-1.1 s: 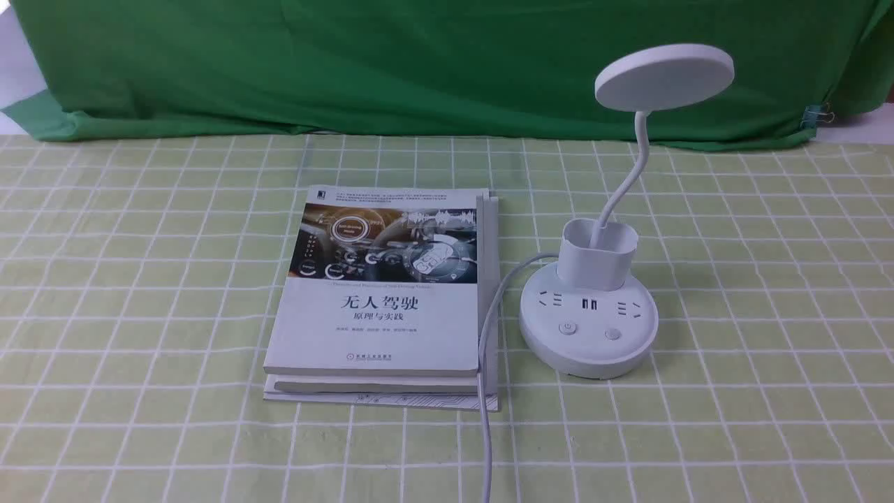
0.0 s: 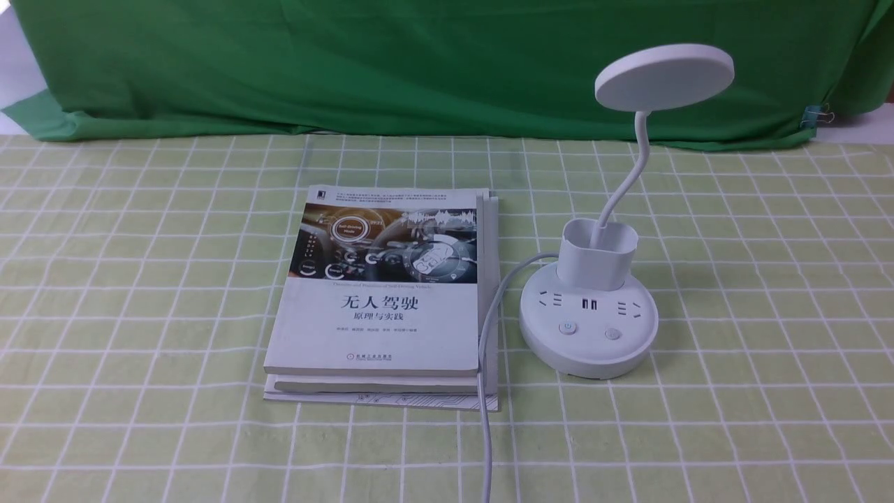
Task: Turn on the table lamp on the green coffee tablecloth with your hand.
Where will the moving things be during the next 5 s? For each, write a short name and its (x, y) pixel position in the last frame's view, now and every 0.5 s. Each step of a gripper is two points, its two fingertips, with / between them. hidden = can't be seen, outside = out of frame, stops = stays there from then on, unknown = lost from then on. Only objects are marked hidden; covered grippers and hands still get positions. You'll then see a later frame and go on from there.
black robot gripper: outside outside outside outside (585, 320)/(578, 305) (577, 318)/(569, 303) (590, 316)/(582, 300) (676, 348)/(669, 329) (806, 411)/(801, 387) outside outside

